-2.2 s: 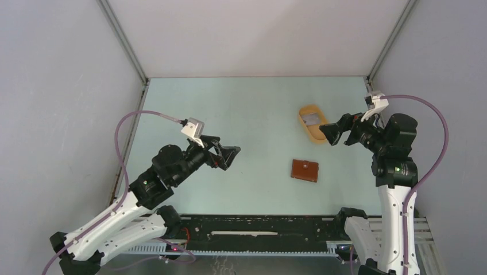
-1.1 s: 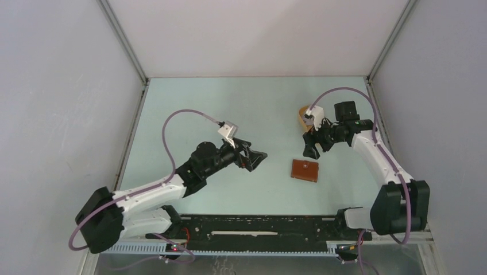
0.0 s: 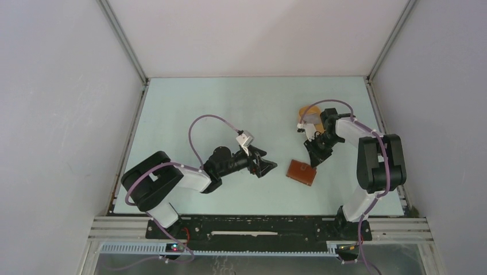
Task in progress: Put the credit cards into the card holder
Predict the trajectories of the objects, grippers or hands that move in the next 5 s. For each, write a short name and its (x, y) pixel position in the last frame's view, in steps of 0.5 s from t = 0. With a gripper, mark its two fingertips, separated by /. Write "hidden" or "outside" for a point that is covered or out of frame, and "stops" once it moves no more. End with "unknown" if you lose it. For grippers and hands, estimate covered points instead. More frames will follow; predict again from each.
brown leather card holder: (301, 172) (286, 178) (286, 178) (286, 178) (286, 178) (286, 177) (284, 176) (284, 174) (284, 172) (285, 170) (287, 168)
robot's left gripper: (267, 153)/(276, 163) (267, 154)/(276, 164) (260, 157)/(268, 164) (260, 160)/(267, 166) (262, 159)/(268, 164) (268, 162)/(271, 164) (279, 165)/(279, 165) (281, 166)/(281, 166) (273, 165)/(278, 169) (264, 159)/(271, 165) (265, 156)/(271, 162)
robot's right gripper: (312, 167)/(313, 166) (295, 176)/(296, 175) (289, 172)/(290, 163) (288, 178)/(287, 167) (288, 176)/(287, 170) (287, 172)/(287, 172) (287, 170)/(287, 170) (288, 167)/(288, 167) (289, 156)/(289, 156) (287, 156)/(287, 156) (292, 149)/(292, 149)

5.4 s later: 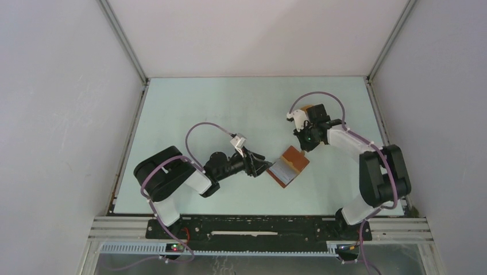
robot's left gripper: (265, 157)/(272, 163) (268, 160)/(272, 164) (273, 161)/(273, 161) (276, 164)/(276, 164) (281, 163)/(281, 163) (288, 167)/(289, 168) (288, 168)/(289, 169) (283, 168)/(286, 170) (269, 168)/(276, 170) (264, 172)/(272, 173) (264, 170)/(272, 171)
robot's right gripper: (302, 148)/(302, 148) (306, 152)/(310, 149) (305, 146)/(310, 142) (310, 153)/(311, 152) (305, 158)/(305, 157) (300, 159)/(306, 155) (297, 155)/(298, 154) (298, 166)/(298, 166) stops

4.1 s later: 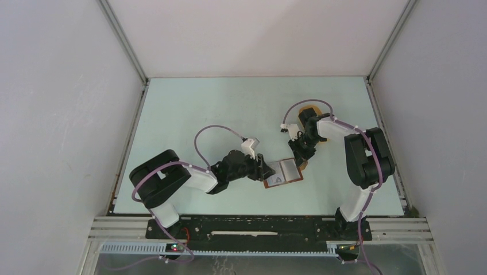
robot's left gripper: (268, 169)/(274, 171) (264, 172)/(272, 173) (265, 170)/(272, 171) (265, 173)/(273, 174) (266, 172)/(273, 173) (267, 171)/(274, 172) (266, 173)/(273, 174) (268, 174)/(274, 174) (271, 174)/(277, 175) (277, 171)/(282, 171) (282, 168)/(287, 168)

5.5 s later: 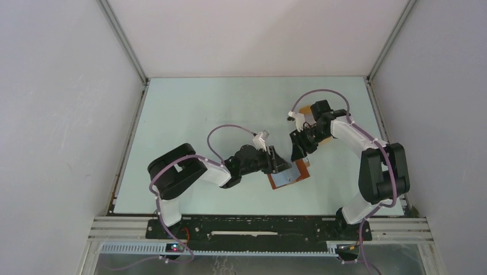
robot's right gripper: (292, 160)/(296, 157) (292, 160)/(296, 157) (291, 160)/(295, 158) (294, 157)/(298, 155) (298, 161)/(301, 160) (298, 165)/(302, 164) (296, 166)/(298, 165) (297, 166)/(300, 165) (297, 166)/(300, 165) (295, 166)/(297, 166) (290, 168)/(293, 168)

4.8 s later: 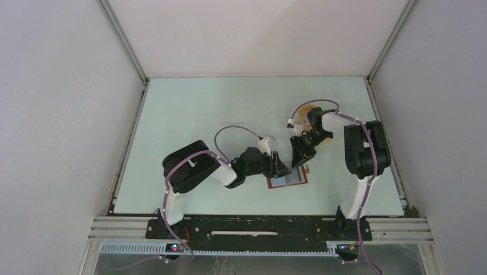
robot's left gripper: (286, 170)/(291, 171) (285, 171)/(290, 172) (286, 172)/(287, 172) (286, 170)/(287, 170) (287, 169)/(288, 170) (279, 169)/(284, 169) (265, 168)/(271, 169) (257, 151)/(265, 156) (257, 103)/(275, 114) (258, 102)/(272, 111) (254, 100)/(267, 109)
robot's right gripper: (292, 167)/(295, 166) (289, 168)/(291, 168) (287, 167)/(290, 167) (295, 162)/(296, 162) (292, 165)/(292, 165) (285, 166)/(286, 166) (278, 173)/(278, 173) (283, 152)/(286, 149) (303, 118)/(316, 112) (296, 125)/(307, 120) (303, 129)/(306, 127)

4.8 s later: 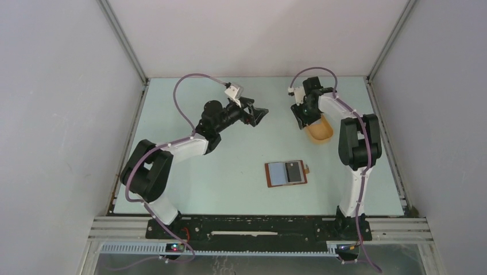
orange oval tray: (316, 125) (309, 126) (298, 137) (298, 136) (298, 135) (298, 135) (298, 135) (298, 136) (297, 138) (295, 140) (293, 142)
grey credit cards: (311, 120) hidden hidden (289, 134) (289, 135) (289, 135) (289, 135) (287, 135) (285, 136) (283, 138) (281, 141)
robot's left gripper: (255, 101)/(267, 110) (256, 102)/(267, 111) (254, 104)/(265, 113) (256, 107)/(266, 114) (260, 117)/(267, 118) (265, 123)/(273, 123) (269, 130)/(275, 130) stops
robot's right gripper: (301, 128)/(308, 124) (301, 131)/(301, 131) (296, 145)/(296, 144) (295, 141)/(300, 129) (290, 135)/(301, 135) (288, 131)/(299, 136) (285, 129)/(297, 134) (281, 129)/(291, 134) (282, 129)/(290, 134) (280, 129)/(286, 134) (277, 131)/(282, 134)

